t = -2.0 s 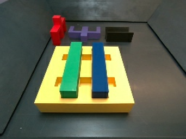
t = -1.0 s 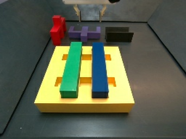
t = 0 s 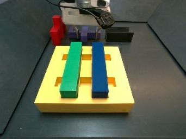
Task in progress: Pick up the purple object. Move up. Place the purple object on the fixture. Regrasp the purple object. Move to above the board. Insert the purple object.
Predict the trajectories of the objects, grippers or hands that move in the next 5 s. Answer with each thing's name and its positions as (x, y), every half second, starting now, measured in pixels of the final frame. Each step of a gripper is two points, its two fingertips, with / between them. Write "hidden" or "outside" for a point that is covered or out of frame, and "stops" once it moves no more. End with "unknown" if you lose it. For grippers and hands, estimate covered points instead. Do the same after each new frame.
purple three-pronged block: (85, 33) (86, 33) (87, 32) (86, 33) (86, 33) (86, 21) (94, 20) (103, 18) (111, 18) (117, 20) (122, 24)
robot gripper: (78, 39)/(96, 39) (81, 39)/(92, 39) (83, 38)/(91, 38) (82, 39)/(90, 39) (81, 39)/(90, 40) (81, 26)/(90, 27) (89, 23)/(99, 24) (98, 20)/(108, 20) (107, 18)/(117, 18) (115, 18)/(124, 18) (120, 21)/(129, 21)

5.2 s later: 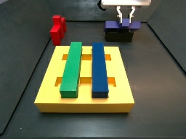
robot gripper: (121, 24)/(130, 24) (119, 26)/(133, 26) (116, 28)/(136, 28) (116, 21)/(136, 22) (117, 16)/(137, 16) (117, 14)/(139, 14) (118, 15)/(139, 15) (115, 21)/(137, 21) (114, 24)/(136, 24) (114, 25)/(135, 25) (114, 28)/(135, 27)

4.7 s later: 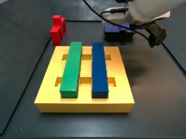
purple three-pronged block: (122, 29) (122, 29) (122, 29) (123, 28) (122, 28) (122, 28) (126, 8) hidden hidden hidden hidden
robot gripper: (114, 26)/(135, 25) (115, 30)/(135, 28) (118, 29)/(132, 28) (120, 29)/(129, 28) (120, 28)/(129, 28) (119, 28)/(128, 27) (124, 5)/(134, 5) outside outside outside outside

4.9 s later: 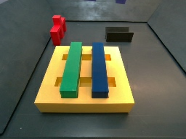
purple three-pronged block: hidden hidden (81, 39) (83, 50) (86, 58) (87, 59) (87, 60) (89, 60) (90, 60) (88, 59) (83, 57)
robot gripper: outside outside (67, 28)/(90, 26) (71, 41)/(92, 39) (74, 50)/(95, 49) (77, 52)/(97, 51) (77, 53)/(97, 51) (79, 53)/(99, 51) (80, 53)/(100, 51) (77, 52)/(97, 51) (71, 49)/(92, 48)

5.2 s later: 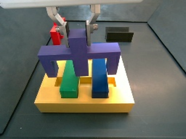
purple three-pronged block: (80, 55) (82, 60) (83, 61) (86, 60) (86, 55) (85, 57) (87, 59) (88, 59) (87, 59) stops
robot gripper: (68, 47)/(89, 46) (71, 53)/(92, 52) (73, 54)/(93, 53) (75, 53)/(96, 52) (74, 46)/(96, 45) (74, 50)/(95, 49) (77, 52)/(97, 51) (78, 52)/(98, 50) (76, 52)/(97, 50) (74, 52)/(94, 51) (75, 52)/(95, 51)

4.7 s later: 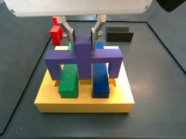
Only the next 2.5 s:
purple three-pronged block: (84, 59) (87, 59) (87, 59) (85, 58) (84, 61) (84, 68)
robot gripper: (74, 53)/(94, 51) (77, 52)/(96, 51) (77, 51)/(97, 50) (74, 50)/(94, 49) (74, 54)/(93, 53) (75, 61)/(93, 61)

